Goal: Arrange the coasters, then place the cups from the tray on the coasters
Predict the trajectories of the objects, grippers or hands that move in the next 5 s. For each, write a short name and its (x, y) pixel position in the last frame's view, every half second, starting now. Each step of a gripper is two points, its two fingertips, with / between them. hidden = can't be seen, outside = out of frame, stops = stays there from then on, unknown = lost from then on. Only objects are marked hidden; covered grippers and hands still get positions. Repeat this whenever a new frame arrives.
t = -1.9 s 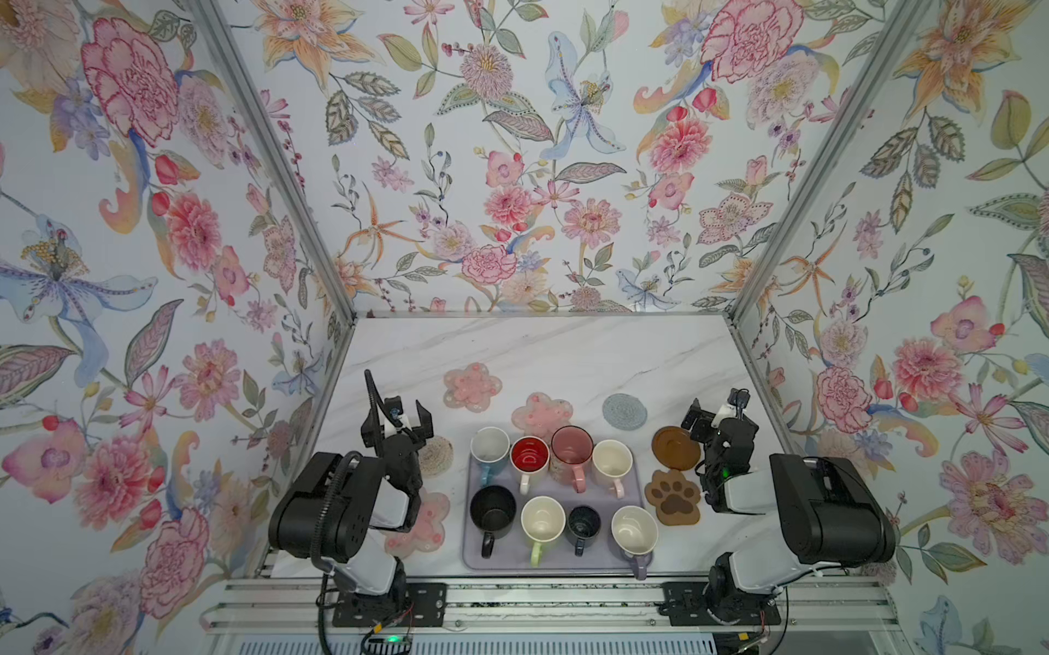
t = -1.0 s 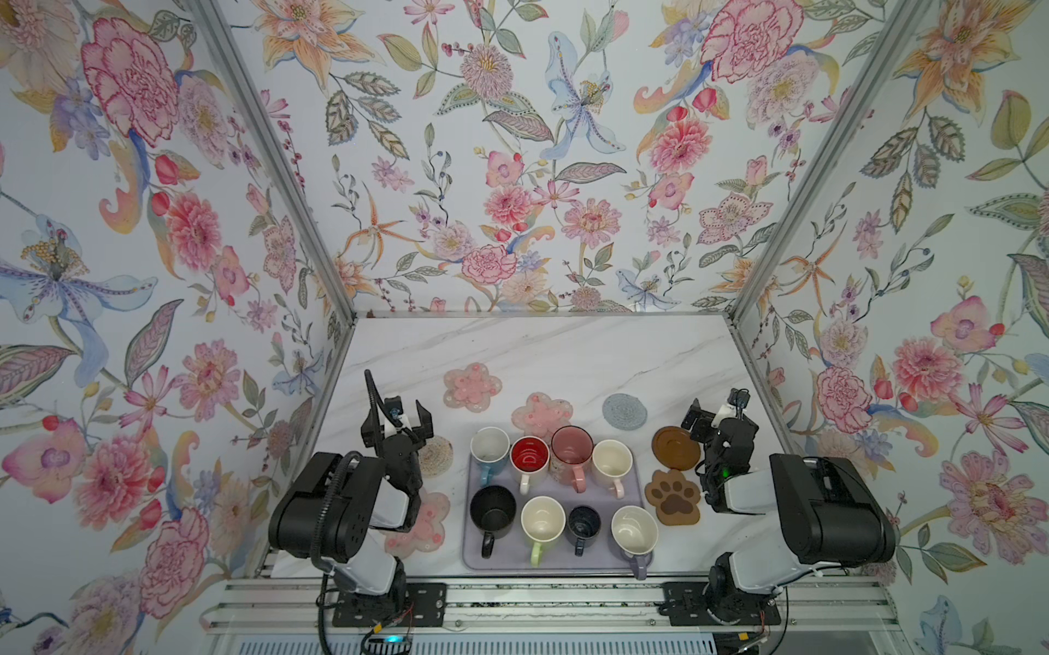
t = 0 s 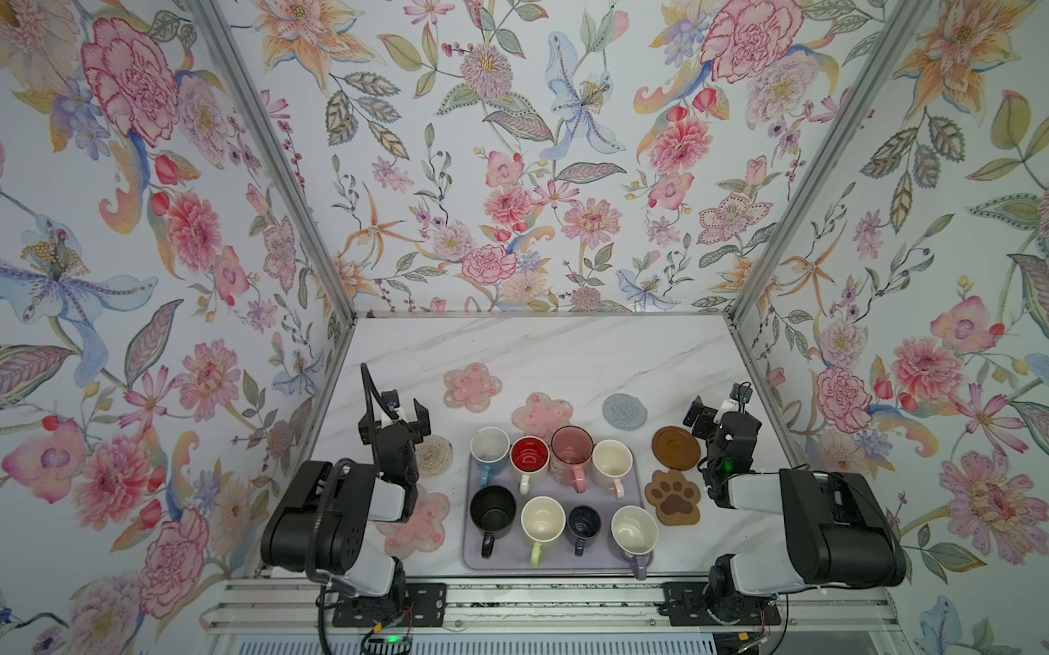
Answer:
pink flower coaster: (543, 414) (543, 414) (543, 414) (543, 414) (543, 414) (543, 414) (543, 414) (541, 413) (539, 398) (541, 382) (543, 378)
left gripper: (370, 401)/(415, 398) (355, 341)/(397, 336) (393, 364)/(423, 359) (416, 372)/(434, 367) (411, 374)/(428, 369) (408, 375)/(425, 370) (408, 375)/(423, 370) (407, 377)/(421, 372) (409, 380)/(422, 375) stops
right gripper: (698, 395)/(739, 395) (696, 340)/(730, 343) (630, 349)/(646, 352) (570, 365)/(579, 385) (552, 374)/(563, 392) (535, 385)/(549, 401) (531, 387)/(546, 403) (530, 380)/(544, 397) (533, 364)/(544, 381) (547, 346)/(554, 364) (564, 319)/(570, 341)

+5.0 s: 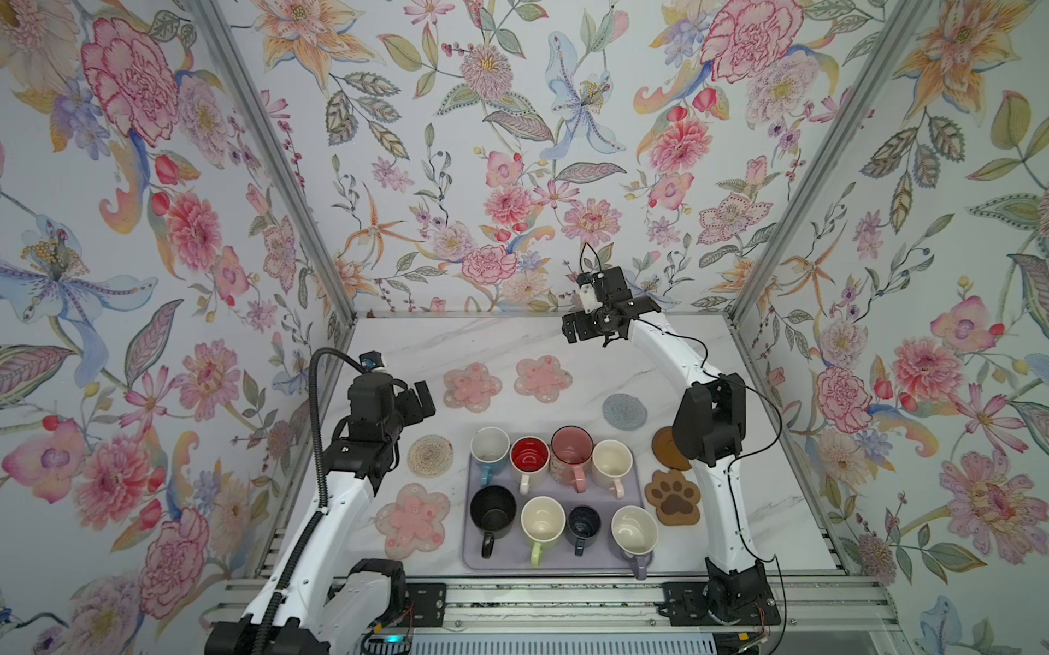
left gripper: (411, 385)/(426, 382) (410, 391)/(425, 386) (408, 395)/(423, 390) (406, 397)/(422, 392) (405, 398)/(421, 393) (405, 398)/(422, 393) (411, 398)/(427, 394) (434, 401)/(448, 396) (452, 400)/(465, 396) (464, 389)/(477, 391) (477, 381)/(491, 392)
right gripper: (564, 319)/(570, 341) (544, 370)/(556, 390) (539, 385)/(552, 403) (531, 385)/(544, 403) (526, 382)/(538, 400) (524, 367)/(535, 385) (540, 354)/(546, 374) (593, 354)/(598, 374) (632, 365)/(636, 386) (645, 384)/(648, 405) (648, 387)/(651, 408)

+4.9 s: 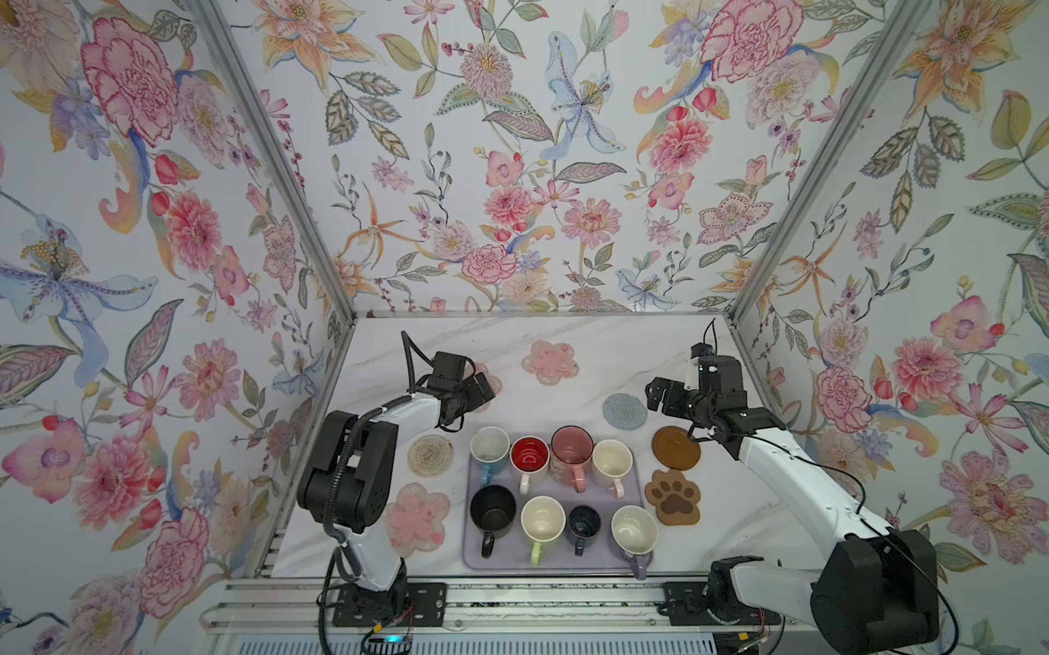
pink flower coaster: (472, 386) (472, 386) (473, 378) (474, 370) (475, 364) (475, 364) (475, 364) (476, 363) (482, 363) (487, 362) (492, 362)
left gripper: (475, 382)/(490, 391) (483, 378)/(497, 393) (488, 366)/(499, 381) (493, 354)/(501, 370) (495, 344)/(502, 360) (488, 346)/(494, 362) (481, 347)/(486, 363) (476, 348)/(481, 363) (482, 347)/(487, 362) (487, 345)/(492, 360) (492, 344)/(497, 359)

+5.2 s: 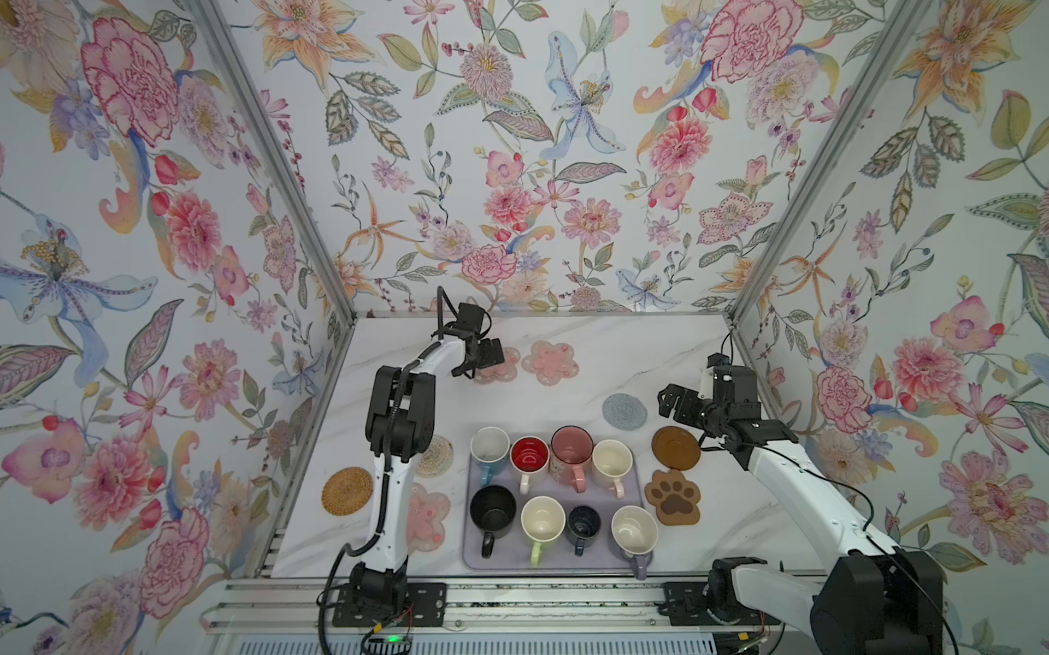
round blue-grey coaster: (624, 411) (624, 411) (624, 411) (624, 411) (623, 409) (621, 405) (614, 388) (605, 369) (600, 364) stops
left gripper: (493, 344)/(498, 359) (490, 327)/(497, 344) (480, 341)/(488, 355) (443, 378)/(456, 373) (428, 383)/(443, 376) (423, 385)/(439, 379) (421, 387)/(436, 381) (420, 389)/(434, 383) (420, 392)/(435, 386) stops
right gripper: (659, 393)/(662, 414) (659, 395)/(662, 416) (654, 401)/(657, 419) (626, 395)/(629, 413) (610, 390)/(612, 408) (603, 382)/(602, 400) (595, 364)/(593, 382) (587, 346)/(586, 363) (582, 341)/(580, 357) (577, 341)/(575, 358) (588, 335)/(590, 355)

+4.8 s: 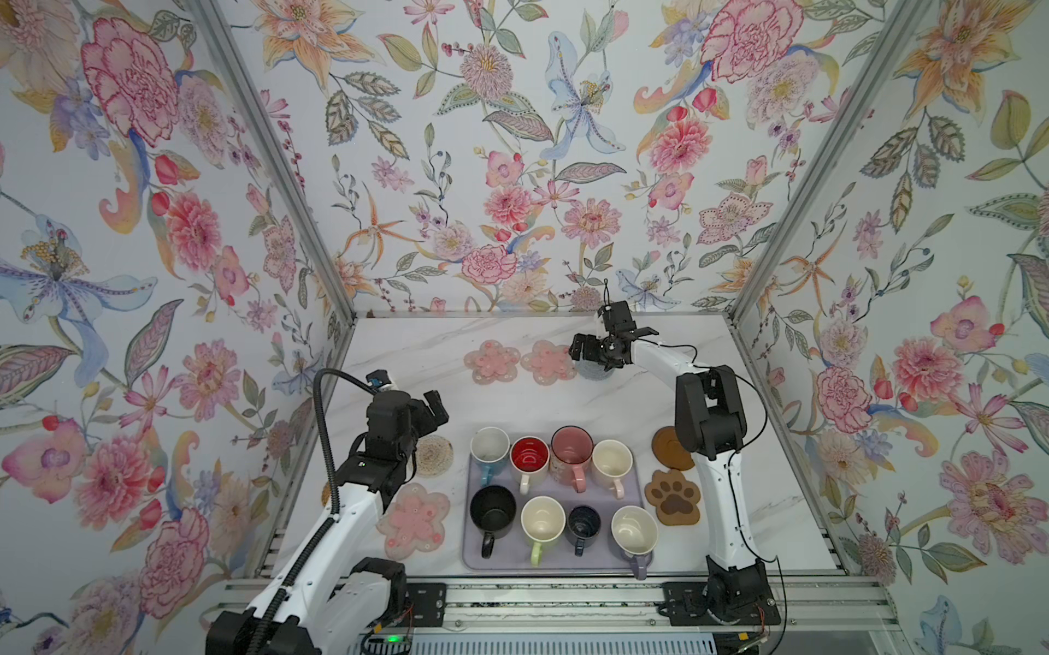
round beige woven coaster: (431, 455) (431, 455) (431, 455) (431, 455) (431, 455) (431, 455) (433, 434) (434, 408) (438, 396) (441, 384) (444, 372)
left gripper: (421, 396)/(436, 390) (425, 401)/(439, 396) (428, 406)/(441, 401) (432, 412)/(448, 420) (437, 418)/(455, 436) (440, 420)/(458, 437) (443, 401)/(460, 418) (446, 377)/(462, 393) (450, 364)/(465, 381) (453, 352)/(469, 369) (457, 339)/(472, 357)
right gripper: (575, 341)/(574, 359) (608, 326)/(615, 349) (629, 375)/(633, 400) (638, 382)/(642, 406) (646, 389)/(649, 412) (647, 392)/(650, 415) (650, 394)/(654, 417) (654, 396)/(657, 419) stops

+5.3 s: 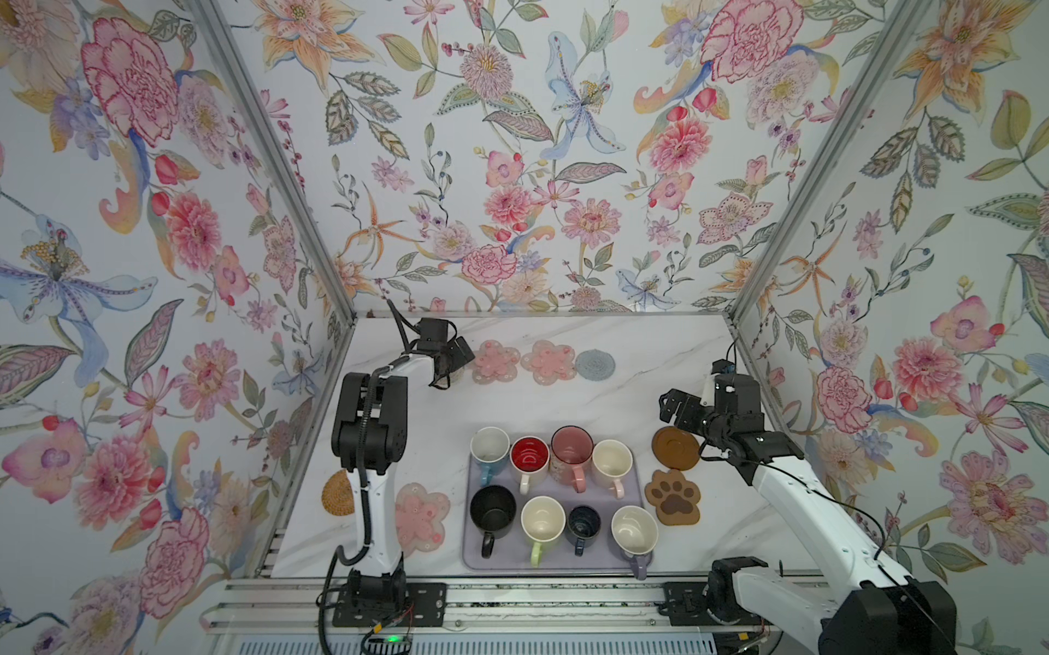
round brown wooden coaster: (675, 447) (675, 447) (675, 447) (675, 447) (675, 447) (675, 447) (674, 445) (652, 422) (616, 410) (587, 405) (568, 403)
left gripper: (457, 339)/(472, 357) (437, 322)/(452, 320) (418, 389)/(438, 382) (414, 400)/(434, 390) (413, 405)/(432, 393) (411, 406)/(431, 395) stops
right gripper: (661, 398)/(664, 421) (664, 401)/(665, 422) (661, 414)/(663, 431) (656, 422)/(660, 439) (648, 429)/(653, 446) (642, 429)/(645, 446) (636, 418)/(636, 435) (618, 396)/(616, 413) (584, 387)/(582, 405) (556, 383)/(554, 403) (535, 383)/(536, 403)

